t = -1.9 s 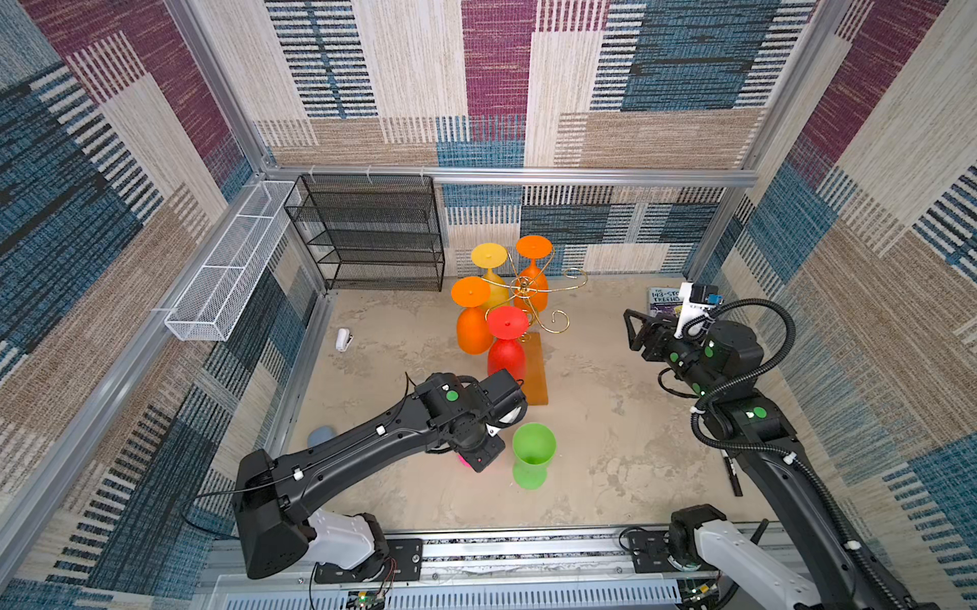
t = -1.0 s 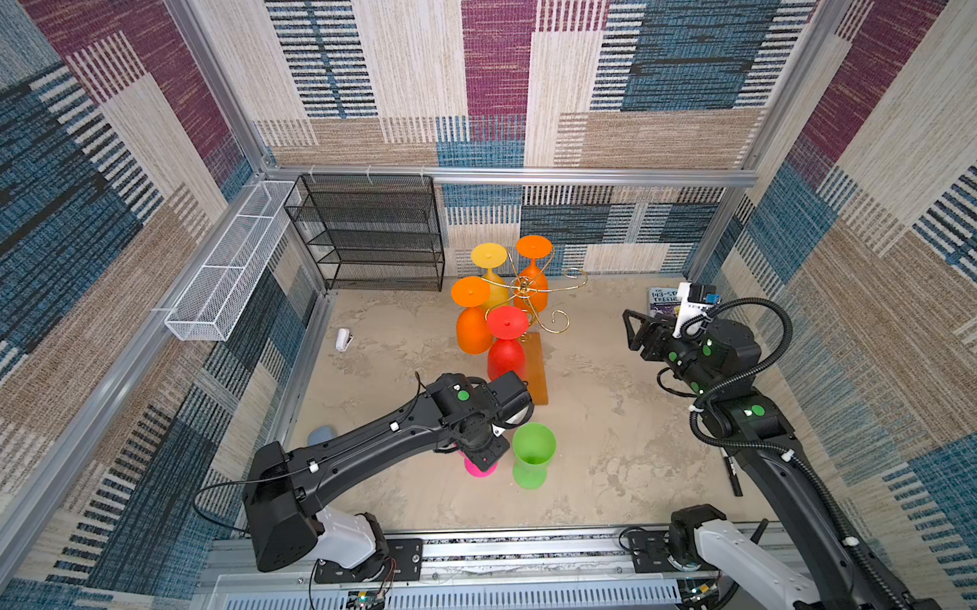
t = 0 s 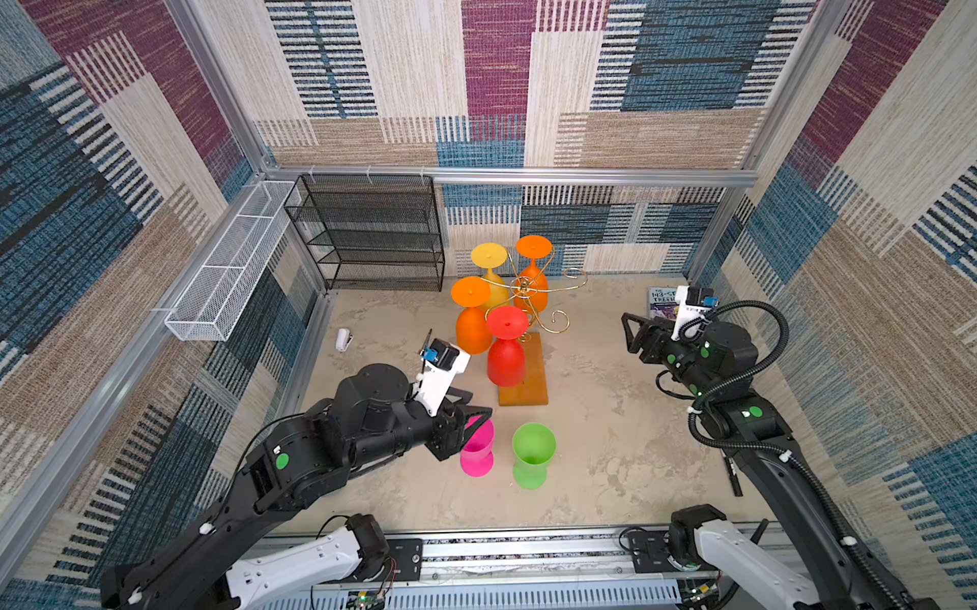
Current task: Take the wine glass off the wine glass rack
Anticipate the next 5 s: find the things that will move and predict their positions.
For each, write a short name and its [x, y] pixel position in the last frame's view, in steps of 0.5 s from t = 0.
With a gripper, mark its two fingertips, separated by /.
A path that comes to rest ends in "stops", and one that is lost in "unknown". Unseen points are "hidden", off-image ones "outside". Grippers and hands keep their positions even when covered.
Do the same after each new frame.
red wine glass: [507, 348] [507, 348] [506, 349] [503, 354] [505, 353] [504, 336] [500, 329] [500, 325] [507, 323] [521, 326] [514, 340]
robot's left gripper: [473, 396]/[492, 412] [491, 345]/[499, 337] [500, 336]/[504, 326] [501, 333]/[504, 326] [500, 336]/[502, 331] [499, 334]/[499, 332] [494, 332]/[495, 331] [491, 324]/[492, 323] [505, 320]/[505, 319] [513, 327]/[513, 326] [504, 346]/[504, 345]

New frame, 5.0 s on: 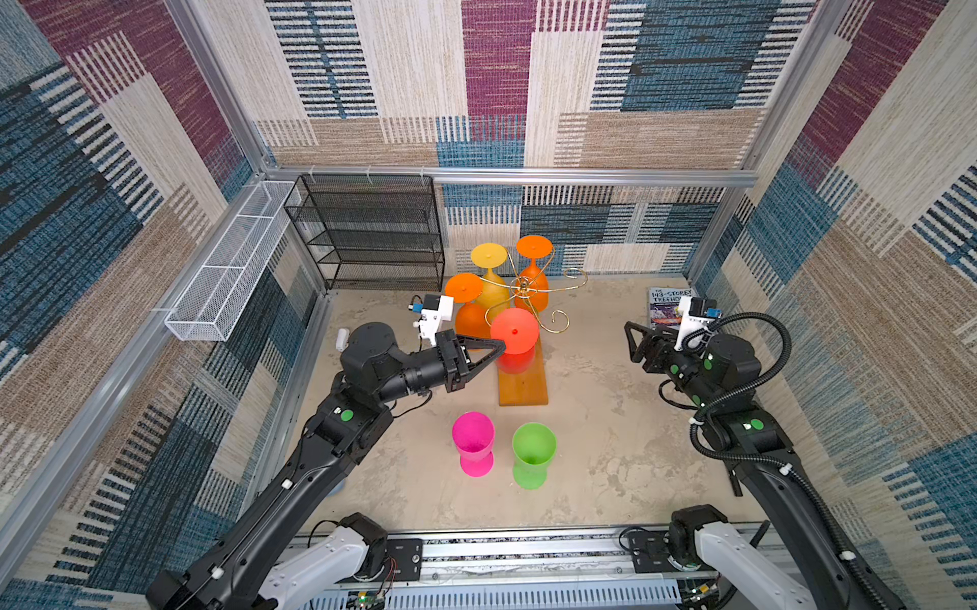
red wine glass: [514, 340] [511, 313] [553, 289] [577, 276] [583, 288] [592, 295] [598, 299] [624, 278] [662, 265] [667, 303] [624, 389]
robot's left gripper: [504, 346]/[504, 345] [490, 331]/[490, 331] [541, 297]/[540, 296] [535, 301]/[533, 301] [543, 315]/[541, 314] [547, 320]/[545, 320] [540, 306]/[538, 306] [557, 304]/[545, 301] [572, 317]/[557, 316] [526, 335]/[524, 355] [510, 353]/[517, 374]
robot's right gripper: [627, 325]/[656, 327] [627, 320]/[649, 316] [619, 336]/[622, 312] [626, 332]/[631, 302] [622, 309]/[628, 282] [623, 320]/[626, 299] [624, 336]/[625, 329] [634, 332]/[634, 329] [671, 252]/[673, 252] [638, 337]/[639, 337] [619, 407]/[620, 407]

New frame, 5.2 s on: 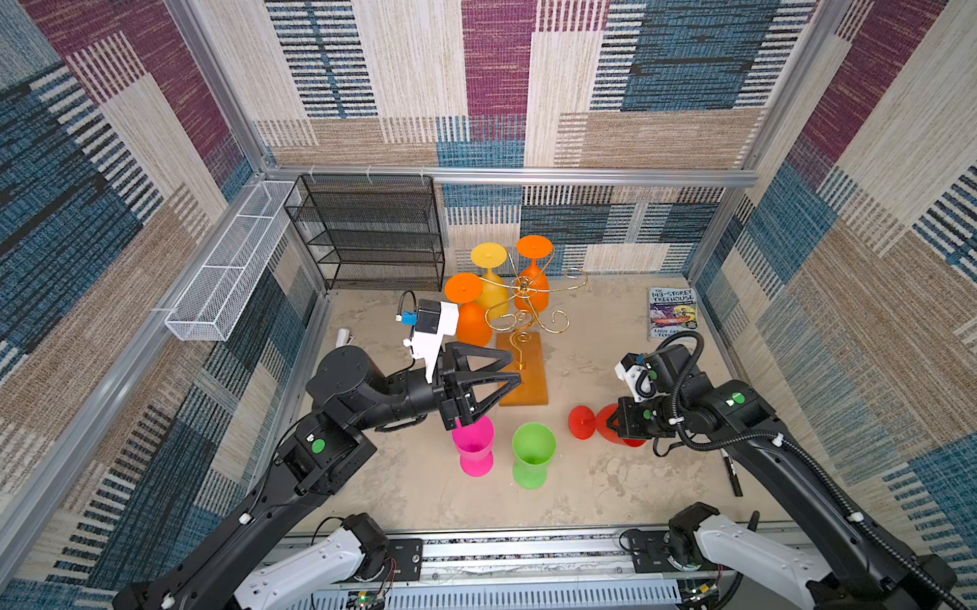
red wine glass: [608, 424] [599, 423] [591, 422] [588, 419] [591, 419] [592, 419] [589, 412] [580, 401] stops
robot's left gripper: [511, 356]/[519, 377] [509, 360]/[517, 382] [512, 362]/[520, 383] [513, 365]/[520, 387] [512, 367]/[519, 389] [513, 368]/[520, 390] [513, 370]/[520, 392] [513, 370]/[520, 392] [512, 371]/[519, 393] [500, 354]/[511, 375] [449, 306]/[463, 307]
robot's right gripper: [607, 425]/[608, 425] [586, 433]/[587, 433] [580, 428]/[582, 427] [579, 425]/[580, 425] [578, 429]/[585, 426] [577, 423]/[586, 420] [576, 413]/[587, 410] [573, 405]/[584, 401] [582, 388]/[594, 385] [592, 376]/[610, 371] [604, 373]/[624, 367]

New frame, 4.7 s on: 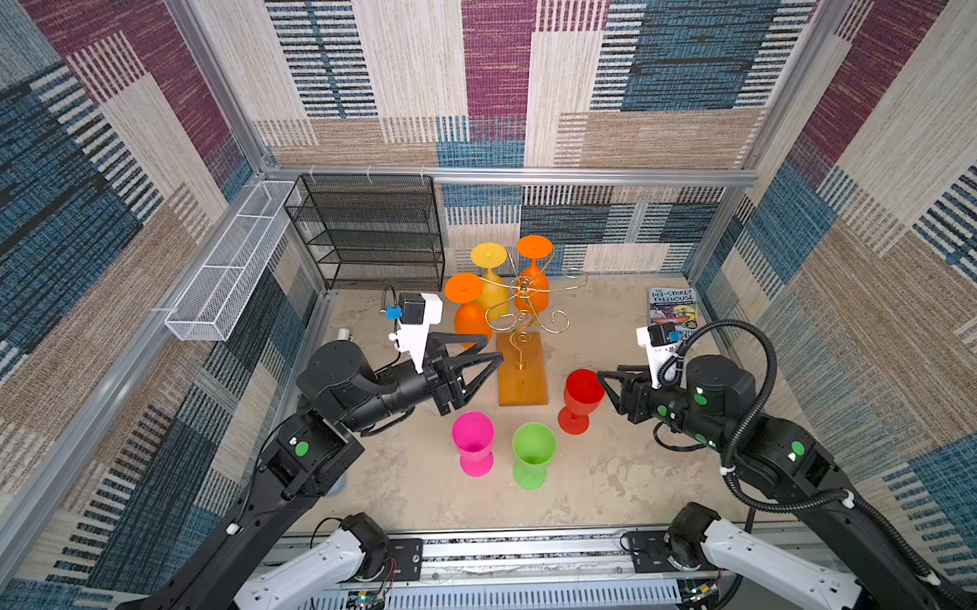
orange wine glass: [470, 313] [470, 313] [470, 313] [470, 313] [470, 313] [470, 313] [470, 313] [467, 308] [464, 297] [464, 292] [474, 288]
robot's left gripper: [487, 339]/[501, 356] [436, 303]/[440, 293] [444, 294]/[441, 284] [445, 298]/[443, 288] [446, 298]/[447, 289] [454, 301]/[456, 292] [456, 300]/[457, 295] [455, 298]/[456, 295] [453, 295]/[454, 294] [451, 287]/[452, 286] [464, 281]/[465, 280]

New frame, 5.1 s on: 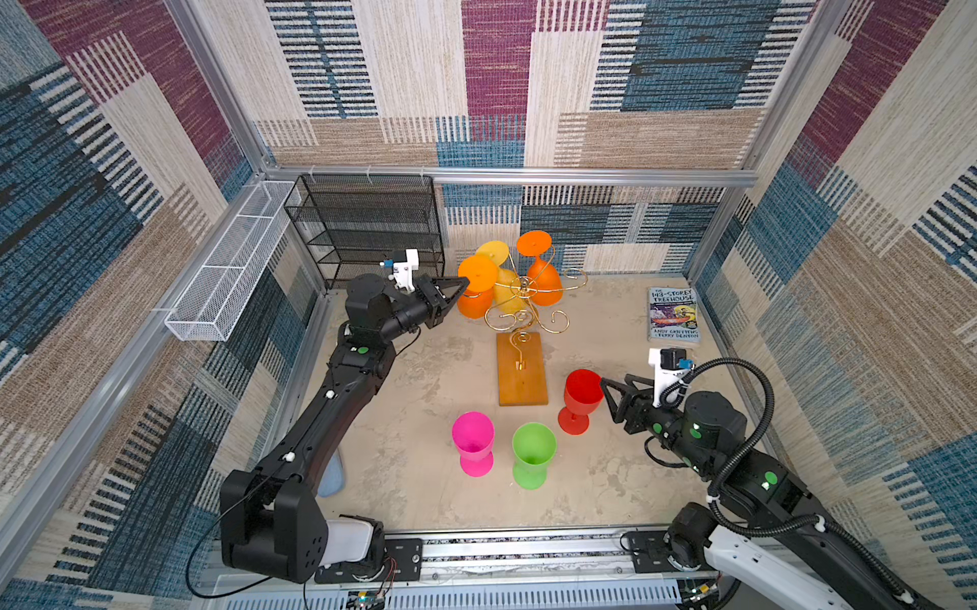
orange wine glass: [476, 287] [484, 291] [459, 307] [432, 321] [453, 275] [508, 263] [519, 277] [527, 284] [529, 283] stops
robot's left gripper: [468, 282]/[468, 281] [473, 289]/[474, 288] [469, 306]/[470, 305] [424, 332]/[425, 332] [437, 284]/[437, 284] [473, 279]/[472, 279] [478, 294]/[476, 294] [488, 303]/[486, 303] [492, 300]/[490, 300] stops
robot's right gripper: [601, 382]/[624, 378] [602, 383]/[626, 379] [604, 383]/[628, 379] [611, 381]/[633, 378] [585, 362]/[600, 347] [572, 340]/[581, 315] [591, 310]/[593, 288] [575, 302]/[572, 281] [567, 301]/[561, 287] [563, 301]/[557, 291] [572, 303]/[566, 292]

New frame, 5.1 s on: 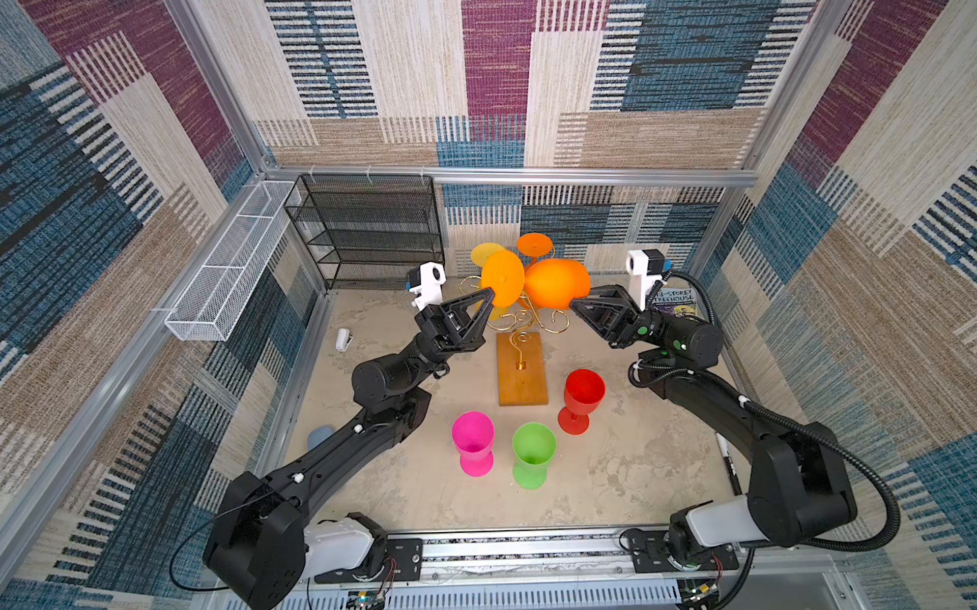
orange wine glass: [537, 282] [563, 268] [633, 186] [642, 283] [628, 345] [615, 367] [613, 368] [608, 363] [604, 358] [600, 353] [598, 352]
robot's left gripper: [496, 293]/[494, 293] [502, 290]/[490, 287] [507, 308]/[491, 312] [491, 324]/[491, 340] [482, 344]/[490, 359] [485, 349]/[493, 363] [492, 351]/[499, 365] stops
robot's right gripper: [572, 303]/[568, 295] [586, 300]/[586, 299] [633, 216]/[634, 216] [643, 298]/[645, 298] [622, 351]/[623, 351] [607, 365]/[608, 365] [605, 370]/[606, 369] [603, 366]/[606, 366] [603, 358]/[610, 357] stops

